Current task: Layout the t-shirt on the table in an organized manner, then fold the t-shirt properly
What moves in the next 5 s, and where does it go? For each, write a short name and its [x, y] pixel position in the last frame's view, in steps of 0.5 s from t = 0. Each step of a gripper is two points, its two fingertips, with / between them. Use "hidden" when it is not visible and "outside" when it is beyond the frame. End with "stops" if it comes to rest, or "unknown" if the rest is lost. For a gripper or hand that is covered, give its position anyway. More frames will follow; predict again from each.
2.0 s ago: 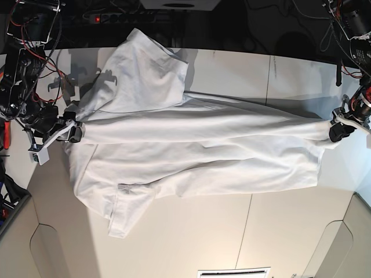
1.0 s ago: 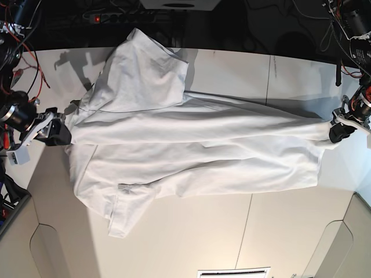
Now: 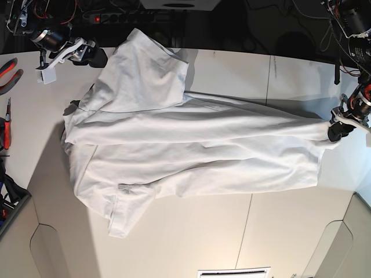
white t-shirt: [177, 142] [177, 142] [177, 141] [181, 148] [183, 152] stops
robot's right gripper: [100, 62]/[85, 60] [114, 66]/[101, 63] [122, 56]/[122, 56] [128, 119]/[127, 119] [131, 171]/[131, 171] [135, 173]/[122, 175] [126, 178]/[126, 178] [91, 144]/[91, 144] [123, 165]/[123, 165] [114, 186]/[113, 186] [96, 152]/[96, 152]

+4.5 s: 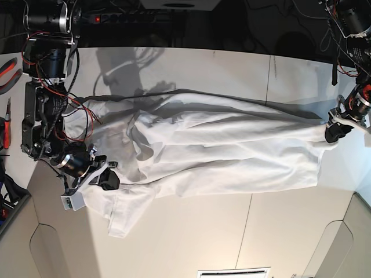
white t-shirt: [183, 152] [184, 153] [185, 155] [185, 155] [185, 155] [185, 155] [186, 153] [187, 151] [190, 148] [189, 141] [182, 129]
robot's left gripper: [333, 135]/[325, 138] [333, 135]/[325, 138] [333, 135]/[325, 138] [343, 148]/[336, 151] [342, 167]/[331, 171] [295, 145]/[289, 144] [298, 135]/[298, 135] [302, 115]/[301, 115] [301, 113]/[300, 113] [301, 113]/[300, 113] [299, 110]/[298, 110]
robot's right gripper: [114, 186]/[113, 186] [96, 152]/[96, 152] [103, 163]/[103, 163] [103, 181]/[103, 181] [104, 177]/[103, 177] [107, 142]/[107, 142] [106, 128]/[106, 128] [95, 111]/[95, 111] [97, 145]/[96, 145] [124, 134]/[124, 134] [107, 95]/[107, 95]

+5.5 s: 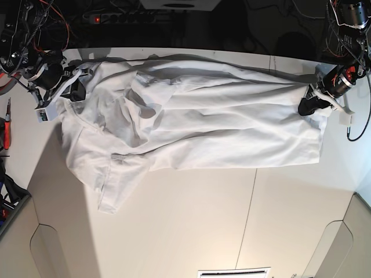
white t-shirt: [178, 119] [178, 119] [178, 118] [178, 117] [178, 117] [178, 117] [178, 117] [178, 117] [178, 117] [180, 124] [186, 120]
robot's left gripper: [297, 99]/[296, 99] [297, 99]/[296, 99] [296, 97]/[295, 98] [325, 124]/[320, 124] [330, 128]/[326, 129] [333, 128]/[324, 130] [338, 142]/[329, 146] [318, 146]/[311, 153] [308, 149]/[307, 150] [321, 152]/[320, 153] [333, 154]/[333, 154]
robot's right gripper: [80, 98]/[80, 98] [101, 112]/[101, 112] [105, 95]/[105, 95] [101, 131]/[101, 131] [79, 189]/[64, 188] [78, 166]/[65, 161] [74, 162]/[73, 162] [74, 163]/[73, 162] [75, 164]/[74, 163] [63, 179]/[62, 179] [65, 155]/[64, 155]

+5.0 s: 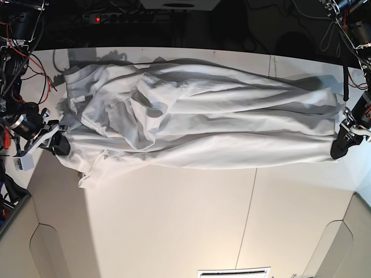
white t-shirt: [186, 119] [181, 131] [179, 129] [179, 127] [179, 127] [181, 127] [192, 124] [195, 123] stops
robot's left gripper: [333, 153]/[333, 153] [339, 169]/[338, 169] [337, 157]/[336, 157] [336, 153]/[336, 153] [336, 153]/[336, 153] [336, 153]/[336, 154] [336, 153]/[336, 153] [336, 153]/[336, 153] [336, 153]/[336, 153] [336, 153]/[336, 153] [338, 157]/[337, 157]
robot's right gripper: [64, 153]/[63, 153] [42, 165]/[41, 165] [56, 155]/[55, 155] [57, 155]/[56, 155] [55, 167]/[43, 166] [70, 197]/[57, 195] [115, 165]/[104, 162] [114, 195]/[102, 193] [109, 214]/[95, 212] [122, 192]/[112, 190] [119, 201]/[119, 201]

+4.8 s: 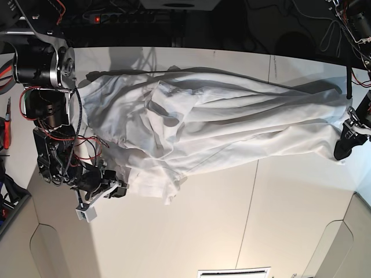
white t-shirt: [194, 124] [196, 126] [195, 123] [191, 117] [190, 108] [192, 100] [194, 92] [193, 87] [190, 85] [192, 86] [200, 90]
robot's left gripper: [336, 153]/[336, 153] [338, 158]/[337, 158] [345, 161]/[345, 162] [341, 152]/[340, 152] [341, 144]/[340, 144] [345, 138]/[345, 138] [351, 137]/[350, 138] [336, 138]/[335, 138] [329, 137]/[328, 137] [337, 149]/[330, 150] [346, 159]/[339, 160]
robot's right gripper: [120, 193]/[120, 193] [118, 192]/[117, 192] [86, 151]/[85, 151] [63, 138]/[62, 138] [72, 139]/[71, 139] [68, 119]/[67, 119] [49, 95]/[49, 95] [54, 66]/[53, 66] [66, 48]/[66, 48] [68, 58]/[61, 57] [66, 65]/[59, 64]

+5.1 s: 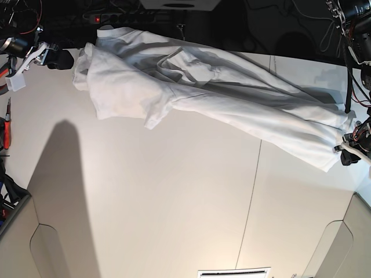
robot's left gripper: [346, 158]/[339, 160] [290, 151]/[285, 152] [271, 142]/[267, 143] stops
robot's right gripper: [66, 65]/[59, 64] [45, 112]/[37, 111] [81, 104]/[69, 102] [102, 123]/[94, 122] [107, 131]/[107, 131] [116, 129]/[104, 131] [115, 109]/[103, 108] [113, 112]/[100, 110] [111, 130]/[98, 128] [102, 130]/[88, 128] [96, 116]/[83, 113]

